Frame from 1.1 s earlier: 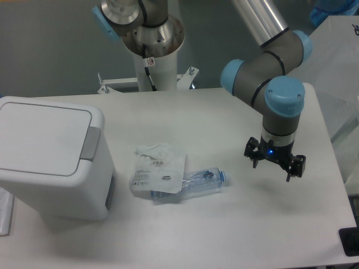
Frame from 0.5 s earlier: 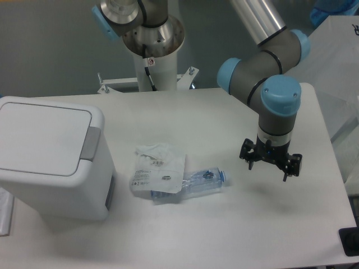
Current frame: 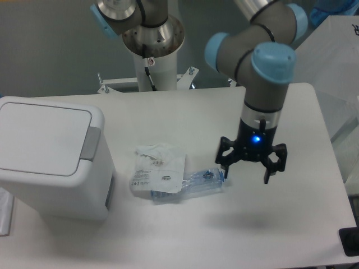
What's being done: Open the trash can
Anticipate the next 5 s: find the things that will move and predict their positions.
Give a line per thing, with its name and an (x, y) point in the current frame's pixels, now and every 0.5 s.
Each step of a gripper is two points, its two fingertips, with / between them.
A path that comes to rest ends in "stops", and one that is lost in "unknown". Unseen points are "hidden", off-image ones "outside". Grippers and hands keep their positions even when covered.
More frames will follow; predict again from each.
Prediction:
white trash can lid: (42, 138) (42, 138) (42, 138) (42, 138) (42, 138) (42, 138) (41, 138) (34, 133) (2, 114) stops
gripper: (265, 180)/(228, 175) (226, 193)/(184, 189) (179, 182)/(134, 175) (141, 168)/(96, 158) (145, 154)/(103, 145) (139, 156)/(97, 147) (136, 156)/(94, 147) (135, 157)/(94, 148) (135, 156)/(93, 147) (187, 181)/(143, 176) (281, 185)/(241, 180)

